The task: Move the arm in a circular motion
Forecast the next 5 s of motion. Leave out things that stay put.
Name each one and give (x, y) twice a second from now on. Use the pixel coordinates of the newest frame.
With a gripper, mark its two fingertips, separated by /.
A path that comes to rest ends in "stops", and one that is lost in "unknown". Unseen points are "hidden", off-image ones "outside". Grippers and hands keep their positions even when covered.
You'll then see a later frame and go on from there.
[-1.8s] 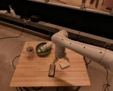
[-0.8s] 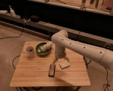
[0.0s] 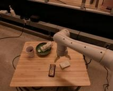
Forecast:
robot's right gripper: (69, 61)/(56, 63) (74, 56)/(62, 57) (83, 59)/(70, 58) (83, 63)/(70, 61) (74, 61)/(60, 59) (67, 56)/(53, 56) (66, 52)/(53, 53) (71, 51)/(59, 51) (78, 55)/(66, 54) (78, 61)/(64, 60) (66, 59)/(52, 59)

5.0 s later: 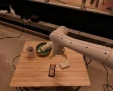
robot's right gripper: (66, 59)/(52, 59) (67, 50)/(54, 51) (77, 52)/(65, 52) (82, 60)/(69, 58) (73, 64)/(59, 63) (63, 59)/(49, 60) (73, 53)/(60, 53) (85, 58)/(72, 56) (82, 64)/(69, 61) (71, 66)/(57, 63) (66, 57)/(52, 57)

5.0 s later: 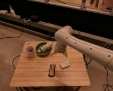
robot's right gripper: (66, 57)/(52, 57) (76, 53)/(64, 53) (86, 62)/(74, 60) (85, 66)/(71, 64) (69, 64)/(55, 64) (65, 52)/(53, 54) (79, 51)/(68, 52) (83, 62)/(70, 61) (67, 64)/(53, 65) (61, 52)/(48, 55) (82, 54)/(71, 55)

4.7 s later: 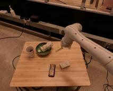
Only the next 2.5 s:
robot's right gripper: (69, 50)/(58, 53) (87, 58)/(76, 59) (81, 66)/(68, 67) (63, 69)/(49, 72) (66, 57)/(54, 59) (76, 55)/(64, 56)

